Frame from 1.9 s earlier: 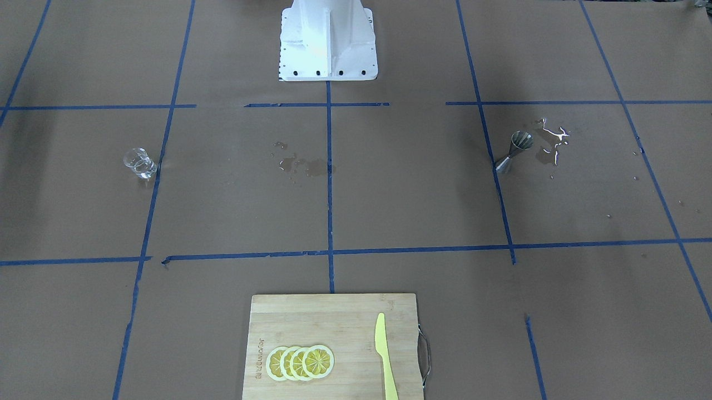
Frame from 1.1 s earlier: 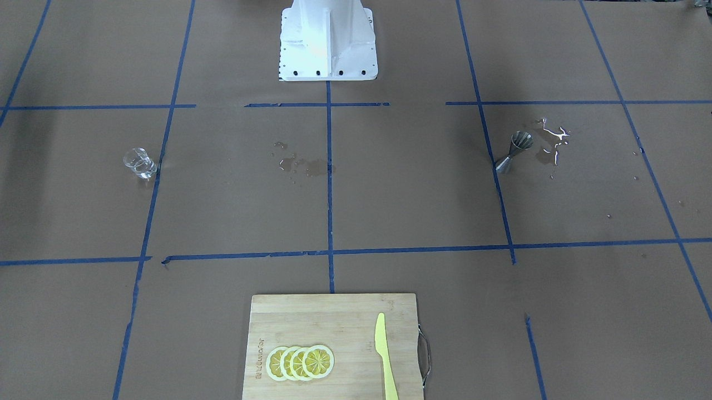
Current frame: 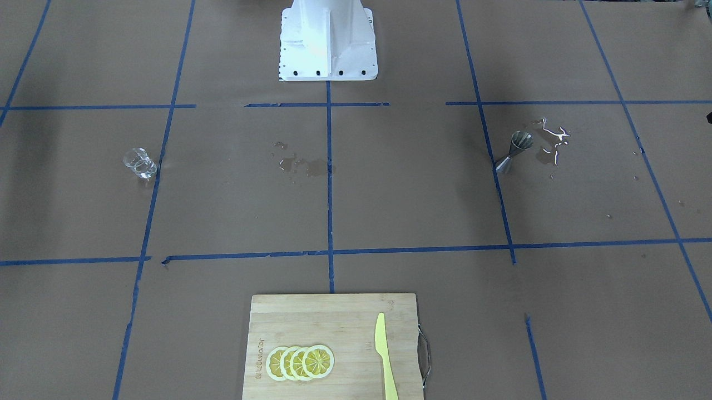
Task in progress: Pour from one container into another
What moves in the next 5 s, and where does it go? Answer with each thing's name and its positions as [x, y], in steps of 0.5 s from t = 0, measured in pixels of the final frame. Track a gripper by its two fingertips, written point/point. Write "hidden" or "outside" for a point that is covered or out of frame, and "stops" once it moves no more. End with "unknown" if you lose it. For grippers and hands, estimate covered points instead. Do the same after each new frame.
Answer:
robot's left gripper: outside/[711, 120] [696, 148]/[655, 127] [625, 154]/[587, 132] [601, 139]/[563, 118] [582, 136]/[545, 117] [564, 130]/[526, 118] [554, 126]/[516, 118] [543, 137]/[505, 129] [527, 145]/[491, 138] [522, 150]/[486, 144] [535, 158]/[498, 153]

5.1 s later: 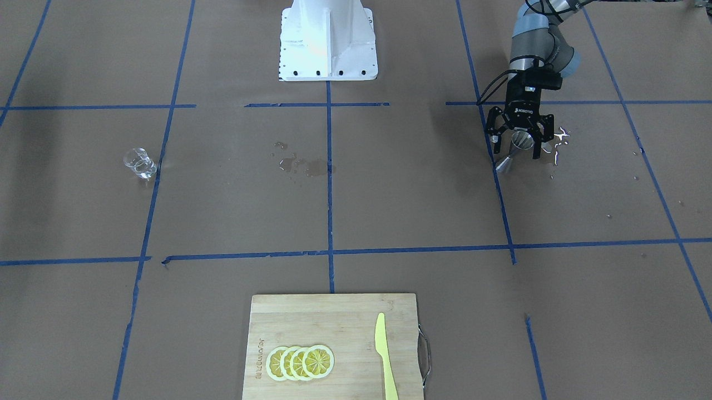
steel jigger: [514, 151] [515, 151] [515, 150] [516, 150] [506, 141] [484, 132] [449, 126] [420, 126] [412, 130] [408, 135] [404, 140]
robot's left gripper: [535, 159]/[498, 154] [531, 163]/[496, 159] [521, 166]/[502, 164] [517, 166]/[508, 165] [506, 160]/[497, 158] [491, 148]/[482, 145] [440, 143]/[431, 140] [417, 144]/[408, 140] [402, 154]/[393, 150] [401, 160]/[392, 156] [401, 161]/[392, 157]
robot's right gripper: outside outside outside outside outside outside outside [54, 151]/[13, 168] [142, 134]/[102, 146] [176, 125]/[135, 131] [165, 134]/[123, 137]

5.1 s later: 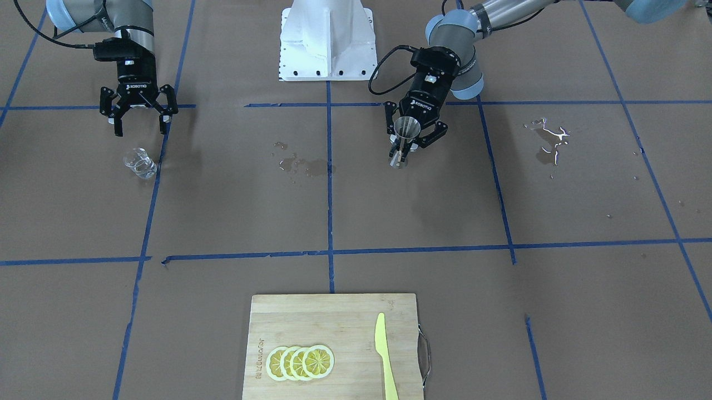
clear glass cup: [140, 163] [140, 163] [140, 163] [140, 163] [140, 163] [140, 163] [141, 163] [142, 163] [146, 161] [157, 157] [169, 153]
robot's right gripper: [162, 137]/[120, 140] [158, 146]/[118, 147] [162, 150]/[122, 151] [160, 158]/[120, 158] [163, 164]/[123, 164] [162, 167]/[123, 166] [163, 170]/[123, 169] [162, 174]/[125, 173] [155, 178]/[131, 177] [159, 176]/[136, 176] [183, 169]/[158, 169]

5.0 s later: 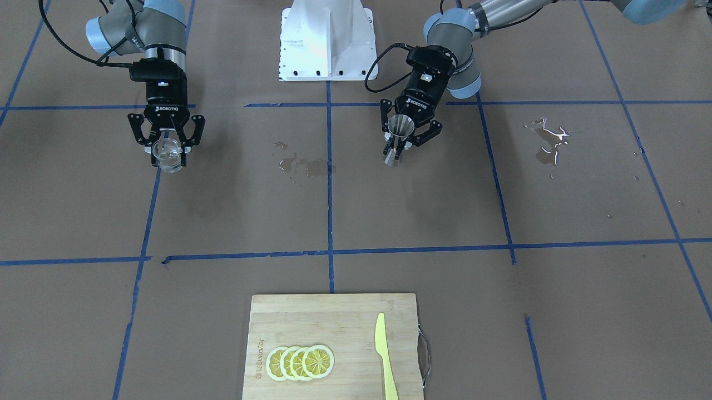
steel jigger: [397, 139] [379, 141] [361, 142] [348, 143] [339, 146] [331, 148] [323, 151] stops
clear glass cup: [168, 153] [209, 139] [251, 125] [278, 114] [287, 113] [293, 114] stops
robot's left gripper: [395, 159]/[386, 155] [380, 163]/[372, 158] [358, 161]/[350, 156] [344, 163]/[336, 158] [328, 170]/[320, 164] [322, 172]/[314, 167] stops
robot's right gripper: [182, 169]/[157, 170] [226, 158]/[199, 160] [267, 136]/[239, 139] [296, 121]/[267, 125] [312, 119]/[283, 121] [315, 123]/[287, 124] [315, 127]/[288, 126] [314, 127]/[288, 126] [309, 125]/[285, 122] stops

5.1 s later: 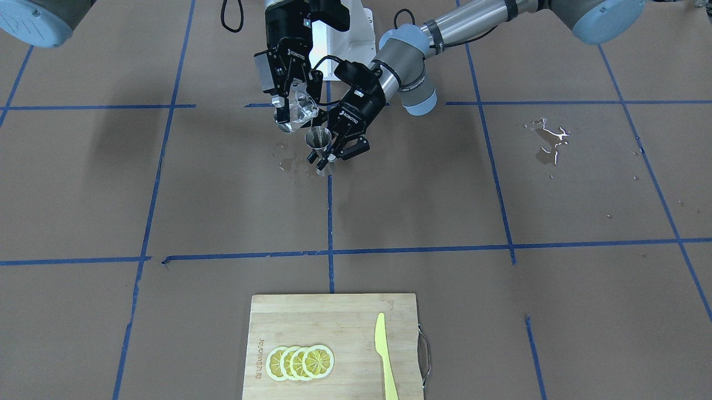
steel jigger: [322, 149] [322, 149] [321, 149] [321, 148] [320, 147] [320, 147] [319, 146] [320, 144] [321, 142] [354, 142] [387, 141]
clear glass cup: [297, 111] [296, 112] [294, 112] [293, 113] [293, 113] [293, 113] [293, 113] [288, 114] [282, 115] [242, 123] [203, 132]
robot's left gripper: [317, 169]/[309, 164] [317, 169]/[309, 164] [317, 169]/[309, 164] [317, 169]/[309, 163] [316, 168]/[308, 162] [315, 167]/[308, 161] [315, 166]/[308, 161] [315, 166]/[307, 161] [316, 163]/[308, 158] [334, 162]/[326, 156] [374, 162]/[365, 157]
robot's right gripper: [307, 125]/[287, 121] [305, 126]/[287, 121] [304, 126]/[287, 121] [302, 127]/[286, 121] [301, 127]/[286, 121] [300, 127]/[286, 121] [301, 127]/[285, 121] [304, 126]/[281, 122] [299, 124]/[269, 125] [261, 131]/[232, 134] [213, 145]/[186, 149]

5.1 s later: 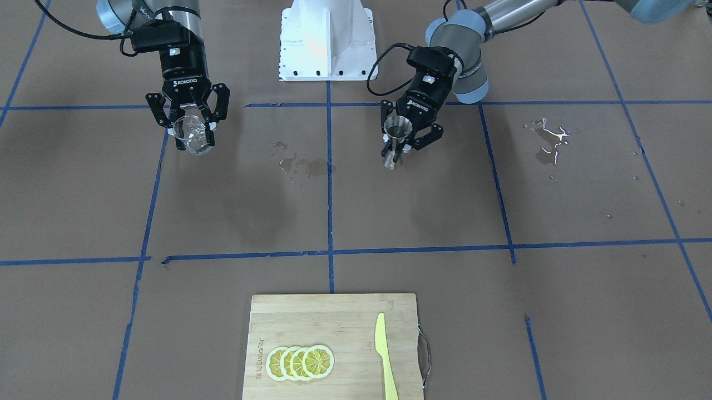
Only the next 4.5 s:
steel jigger: [395, 141] [501, 136] [579, 133] [589, 137] [595, 135] [589, 133] [578, 130] [574, 130] [570, 129] [566, 129]
robot's left gripper: [394, 161]/[385, 157] [520, 152]/[510, 148] [581, 154]/[572, 151] [588, 154]/[580, 152] [600, 151]/[591, 150] [583, 148]/[574, 147] [579, 146]/[571, 145] [572, 145]/[564, 144] [568, 144]/[559, 143] [566, 144]/[558, 142]

